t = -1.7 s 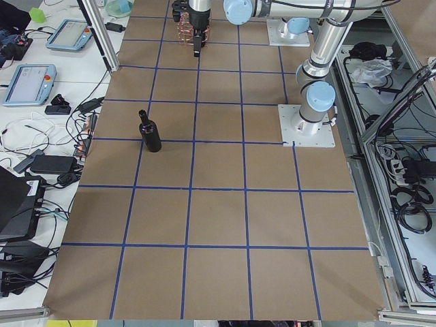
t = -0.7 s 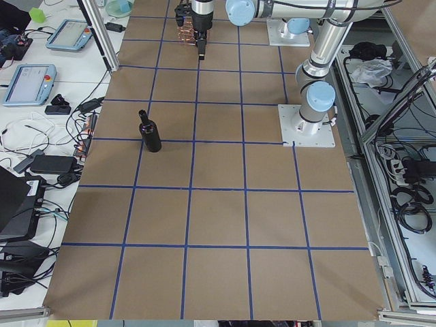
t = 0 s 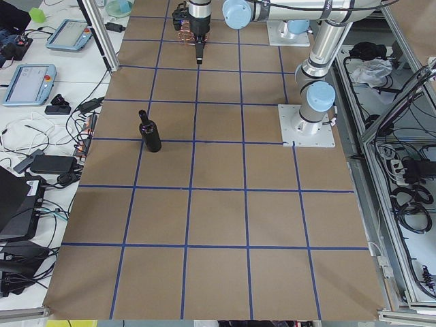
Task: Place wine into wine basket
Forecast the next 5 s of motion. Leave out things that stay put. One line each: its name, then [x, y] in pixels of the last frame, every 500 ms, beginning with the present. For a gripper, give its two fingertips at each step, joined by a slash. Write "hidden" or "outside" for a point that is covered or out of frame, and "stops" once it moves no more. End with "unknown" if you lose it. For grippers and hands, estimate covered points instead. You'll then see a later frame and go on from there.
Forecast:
dark wine bottle: [150, 134] [150, 134] [150, 134] [150, 134] [150, 134] [150, 134] [150, 133] [151, 131] [152, 130] [162, 108] [180, 84]
robot's left gripper: [200, 65]/[200, 51] [193, 76]/[193, 62] [174, 97]/[176, 82] [155, 110]/[161, 94] [144, 119]/[150, 103] [140, 124]/[146, 108] [141, 126]/[146, 113] [143, 125]/[146, 116] [144, 122]/[147, 116] [155, 97]/[157, 91] [178, 69]/[179, 63]

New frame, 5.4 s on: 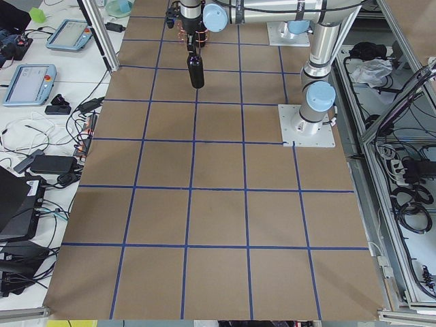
dark wine bottle: [196, 69] [200, 66] [204, 62] stops
robot's left gripper: [192, 56]/[192, 51] [199, 52]/[199, 47] [204, 49]/[205, 45] [204, 48]/[205, 44] [203, 48]/[204, 44] [204, 49]/[204, 40] [194, 38]/[194, 25] [177, 52]/[178, 38] [171, 68]/[172, 54] [176, 70]/[177, 55] [186, 75]/[186, 61]
robot's right gripper: outside outside outside outside outside outside outside outside [205, 23]/[208, 12] [200, 40]/[203, 29] [201, 44]/[204, 32]

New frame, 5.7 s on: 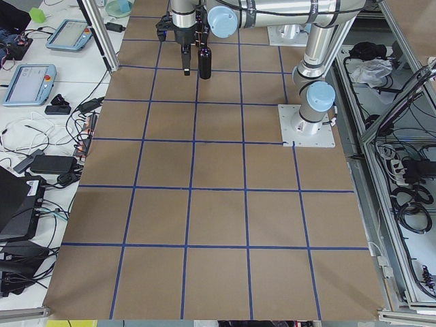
dark wine bottle: [204, 61] [207, 53] [210, 46] [212, 39] [213, 21] [213, 2] hidden hidden hidden hidden hidden
robot's left gripper: [188, 76]/[188, 63] [189, 77]/[189, 64] [189, 77]/[189, 64] [189, 78]/[189, 64] [190, 67]/[192, 54] [196, 50]/[199, 37] [202, 51]/[204, 37] [206, 56]/[209, 43] [207, 58]/[209, 45] stops
robot's right gripper: [202, 47]/[204, 37] [203, 46]/[204, 40] [204, 44]/[204, 40] [210, 22]/[211, 18] outside outside outside outside outside stops

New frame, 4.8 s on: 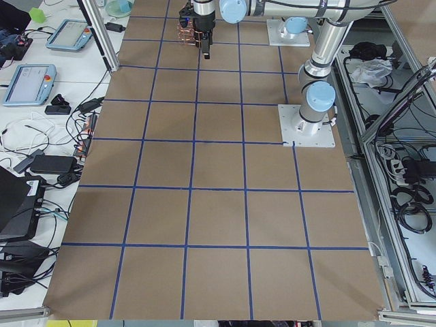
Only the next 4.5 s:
robot's right gripper: outside outside outside outside outside outside [199, 2]/outside [199, 2]/outside outside outside

